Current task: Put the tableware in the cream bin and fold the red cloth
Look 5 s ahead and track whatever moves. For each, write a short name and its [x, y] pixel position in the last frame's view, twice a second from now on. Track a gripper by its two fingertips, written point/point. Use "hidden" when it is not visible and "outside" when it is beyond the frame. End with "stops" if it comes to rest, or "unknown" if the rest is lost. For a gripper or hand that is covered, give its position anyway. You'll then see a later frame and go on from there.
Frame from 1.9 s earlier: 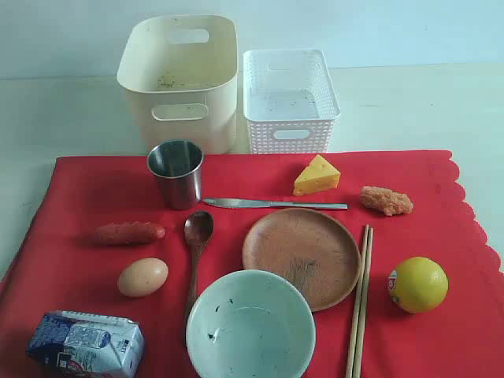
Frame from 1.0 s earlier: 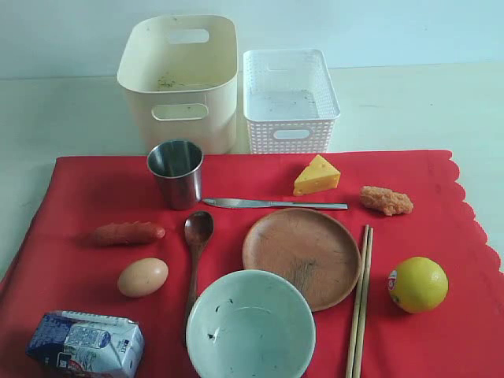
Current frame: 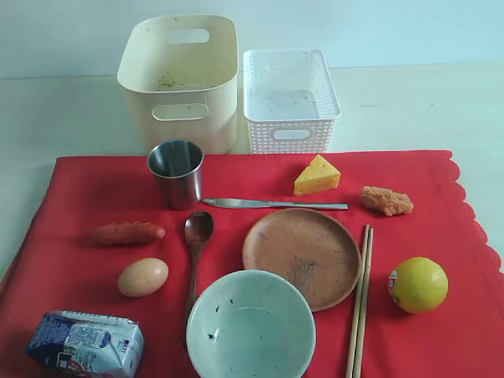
fried chicken nugget: [386, 200] [386, 200] [386, 200] [386, 200] hidden [378, 191] [388, 120] [338, 63] [291, 78] [284, 105] [289, 121]
robot's right gripper: outside [492, 228]/[497, 229] [406, 207]/[451, 209] [365, 194]/[418, 181] [358, 206]/[405, 187] [366, 214]/[398, 199] [376, 135]/[412, 123] [325, 58]/[361, 50] [274, 96]/[301, 87] [265, 102]/[307, 88] [267, 41]/[290, 34]

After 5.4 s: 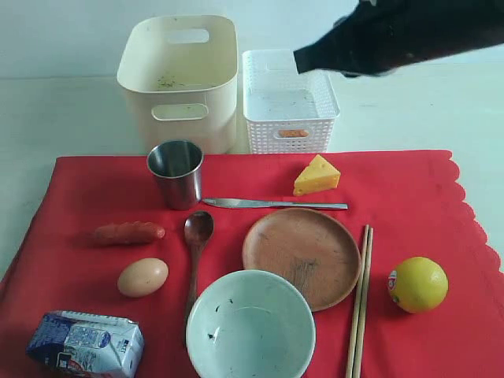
yellow lemon: [418, 284] [418, 284] [418, 284] [418, 284] [380, 213] [342, 142] [303, 71] [291, 90] [277, 93] [271, 87] [271, 87]
robot's right gripper: [316, 63]/[317, 63] [333, 181]/[361, 172] [349, 247]/[409, 222] [378, 294]/[440, 270] [383, 266]/[434, 249] [349, 62]/[406, 51] [279, 79]/[320, 70] [264, 88]/[302, 79] [254, 70]/[305, 59] [322, 25]/[322, 25] [305, 176]/[353, 168]

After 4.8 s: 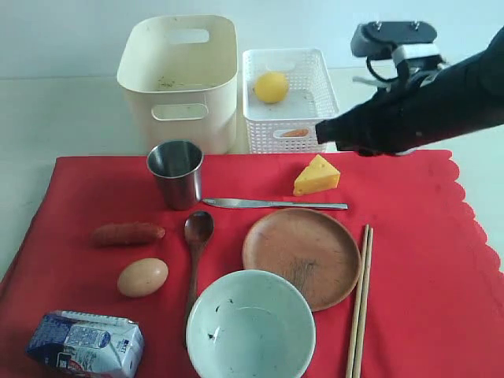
yellow cheese wedge: [317, 176] [317, 176] hidden [315, 172] hidden hidden [276, 112] [276, 112] [276, 112] hidden [276, 112]
robot's right gripper: [335, 141]/[346, 140] [283, 174]/[331, 160] [287, 187]/[325, 172] [284, 174]/[323, 160] [281, 95]/[325, 82] [256, 94]/[294, 83] [256, 62]/[304, 46] [288, 31]/[288, 31] [163, 152]/[164, 152] [47, 306]/[94, 241] [27, 376]/[59, 291]

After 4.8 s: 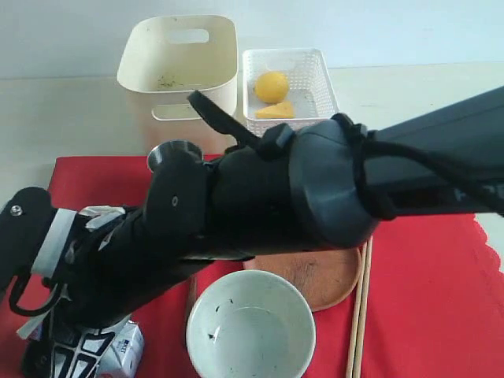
blue and white milk carton: [86, 345] [86, 345] [86, 345] [86, 347] [65, 261] [182, 106] [293, 53] [302, 84] [303, 100] hidden hidden
robot's right gripper: [34, 367]/[71, 283] outside/[75, 297] outside/[83, 309] outside/[85, 323] [45, 356]/[67, 301] [136, 47]/[173, 14] [272, 48]/[306, 40] [284, 69]/[319, 66] [273, 51]/[320, 42] [275, 25]/[275, 24] [156, 234]/[156, 234]

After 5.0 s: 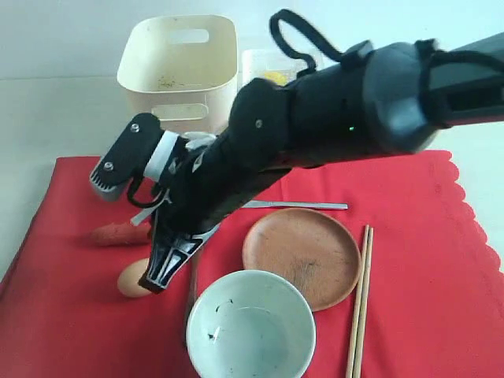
brown egg: [143, 277] [143, 277] hidden [115, 194] [261, 14] hidden hidden [265, 117] [265, 117] hidden hidden
robot's right gripper: [156, 234]/[156, 234] [132, 311]/[148, 245] [142, 304]/[150, 263] [115, 221]/[131, 178] [253, 41]/[284, 19] [279, 91]/[307, 80] [272, 91]/[315, 82] [265, 61]/[302, 50] [293, 19]/[293, 19] [206, 135]/[206, 135] [122, 202]/[124, 200]

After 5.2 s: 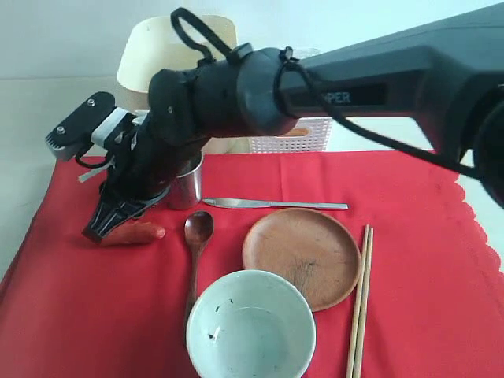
red sausage: [128, 233] [128, 233] [129, 232] [110, 162] [160, 78] [254, 48] [293, 74] [290, 86] [288, 102] stops
robot's right gripper: [112, 213]/[126, 197] [109, 249]/[135, 210] [122, 244]/[135, 221] [95, 187]/[112, 163] [133, 55]/[158, 36] [267, 53]/[289, 41] [281, 79]/[302, 74] [275, 86]/[307, 80] [274, 71]/[307, 65] [311, 15]/[311, 15] [359, 100]/[359, 100]

